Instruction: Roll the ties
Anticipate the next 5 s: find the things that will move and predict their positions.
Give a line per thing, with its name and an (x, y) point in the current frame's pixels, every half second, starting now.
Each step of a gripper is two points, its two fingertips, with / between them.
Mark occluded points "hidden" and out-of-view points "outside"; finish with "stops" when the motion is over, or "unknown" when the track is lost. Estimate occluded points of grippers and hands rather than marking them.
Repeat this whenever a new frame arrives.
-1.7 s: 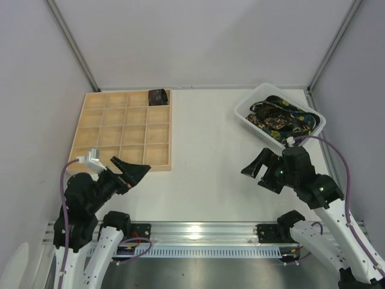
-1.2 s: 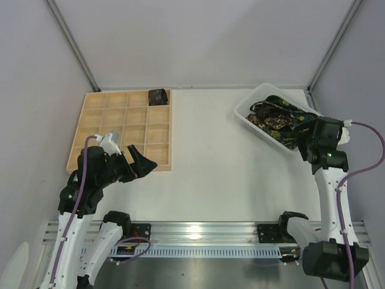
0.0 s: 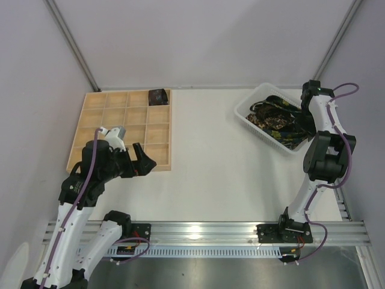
dark blue tie with yellow flowers: (289, 119) (289, 119) (288, 119) (274, 106) (236, 122) (208, 154) (213, 169) (227, 188) (231, 187) stops
robot's left gripper: (136, 164)/(155, 162) (136, 164)/(155, 162) (136, 164)/(155, 162) (135, 161)/(154, 159) (138, 161)/(155, 155) (150, 155)/(157, 149) (149, 152)/(156, 149) (168, 181)/(179, 172) (189, 186)/(202, 176) (194, 189)/(205, 174) (203, 182)/(211, 169)
robot's right gripper: (300, 133)/(310, 140) (301, 131)/(310, 138) (300, 136)/(305, 141) (309, 97)/(309, 97) (221, 94)/(221, 94) (217, 128)/(217, 128) (237, 143)/(237, 143) (272, 161)/(272, 161) (275, 158)/(275, 158) stops

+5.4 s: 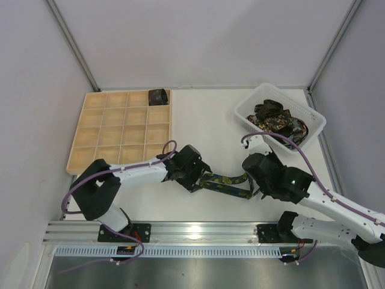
dark blue tie with yellow flowers: (232, 186) (225, 180) (207, 167) (191, 188) (191, 195) (194, 194) (187, 192) (188, 192) (193, 193) stops
robot's left gripper: (201, 187)/(211, 172) (205, 179)/(205, 179) (173, 163)/(173, 163) (140, 189)/(140, 189) (133, 186)/(133, 186) (132, 184)/(132, 184) (132, 185)/(132, 185) (130, 186)/(130, 186) (141, 193)/(143, 192) (136, 198)/(146, 191) (132, 196)/(144, 185)
robot's right gripper: (273, 156)/(273, 156) (273, 155)/(273, 155) (268, 145)/(268, 145) (220, 170)/(221, 169) (205, 196)/(222, 183) (209, 185)/(221, 201) (191, 185)/(203, 200) (205, 184)/(217, 198) (254, 170)/(260, 186) (234, 177)/(244, 182) (251, 190)/(262, 198)

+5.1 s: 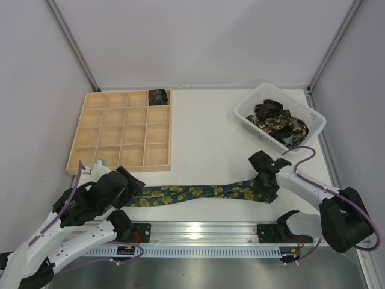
dark blue tie with yellow flowers: (196, 193) (205, 191) (214, 188) (224, 186) (224, 185) (228, 187) (228, 190) (227, 191) (227, 191) (228, 191) (231, 193)
robot's left gripper: (131, 194)/(143, 183) (134, 189)/(148, 180) (148, 189)/(160, 185) (155, 184)/(164, 183) (158, 177)/(167, 177) (156, 174)/(165, 175) (149, 173)/(159, 173) (141, 179)/(152, 178) (138, 182)/(148, 180) (137, 184)/(147, 181) (141, 184)/(152, 181)
robot's right gripper: (256, 189)/(265, 196) (289, 164)/(299, 175) (268, 177)/(277, 184) (268, 176)/(274, 181) (272, 179)/(272, 179) (278, 179)/(278, 179) (281, 192)/(281, 192) (278, 194)/(284, 200) (225, 161)/(233, 164) (207, 178)/(211, 179) (219, 185)/(224, 186)

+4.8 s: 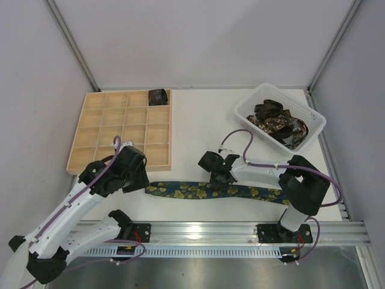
dark blue tie with yellow flowers: (228, 191) (238, 199) (239, 200) (239, 200) (239, 200) (242, 199) (243, 195) (244, 193) (243, 191) stops
robot's left gripper: (138, 186)/(148, 182) (155, 181)/(165, 179) (172, 186)/(184, 192) (181, 199)/(189, 206) (186, 203)/(186, 203) (187, 197)/(187, 197) (187, 189)/(187, 189) (188, 186)/(188, 186) (188, 181)/(188, 181) (187, 182)/(187, 182) (186, 177)/(186, 177)
robot's right gripper: (215, 185)/(220, 186) (231, 194)/(237, 195) (238, 180)/(247, 183) (240, 181)/(248, 184) (239, 184)/(247, 187) (238, 186)/(245, 189) (237, 188)/(245, 191) (230, 193)/(236, 194) (225, 188)/(231, 189) (224, 184)/(230, 186) (223, 186)/(228, 187)

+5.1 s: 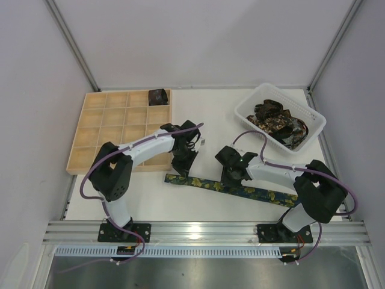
dark blue tie with yellow flowers: (242, 191) (242, 191) (242, 192) (242, 193) (242, 193) (243, 195) (246, 197) (251, 198) (255, 198) (254, 198) (252, 199)
robot's left gripper: (186, 177)/(186, 177) (179, 166)/(187, 168) (188, 180)/(188, 180) (178, 181)/(178, 181) (174, 180)/(174, 180) (169, 186)/(169, 186) (163, 193)/(163, 193) (156, 180)/(159, 179) (149, 179)/(153, 179) (154, 182)/(163, 181) (158, 191)/(166, 190)
robot's right gripper: (223, 186)/(228, 187) (223, 186)/(229, 188) (223, 189)/(228, 190) (223, 189)/(228, 190) (223, 189)/(228, 190) (225, 191)/(230, 192) (215, 188)/(222, 188) (187, 190)/(187, 190) (178, 190)/(178, 190) (174, 195)/(174, 195) (176, 197)/(176, 197)

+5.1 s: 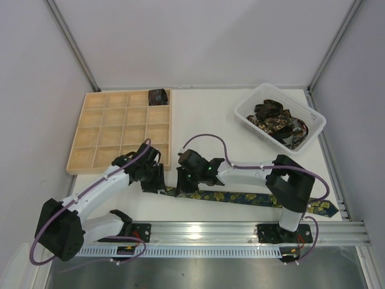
dark blue tie with yellow flowers: (251, 199) (251, 199) (251, 199) (251, 199) (252, 199) (256, 200) (260, 200) (263, 200) (266, 200) stops
robot's left gripper: (158, 191)/(165, 190) (157, 191)/(164, 190) (159, 190)/(166, 190) (161, 190)/(165, 189) (163, 189)/(163, 189) (179, 189)/(179, 189) (186, 191)/(186, 191) (184, 190)/(184, 190) (193, 191)/(193, 191) (196, 191)/(196, 191) (197, 192)/(197, 192)
robot's right gripper: (176, 195)/(176, 195) (177, 190)/(177, 190) (178, 189)/(178, 189) (181, 191)/(181, 191) (182, 192)/(182, 192) (181, 193)/(181, 193) (187, 193)/(187, 193) (193, 193)/(193, 193) (196, 196)/(196, 196) (204, 189)/(204, 189) (211, 198)/(211, 198)

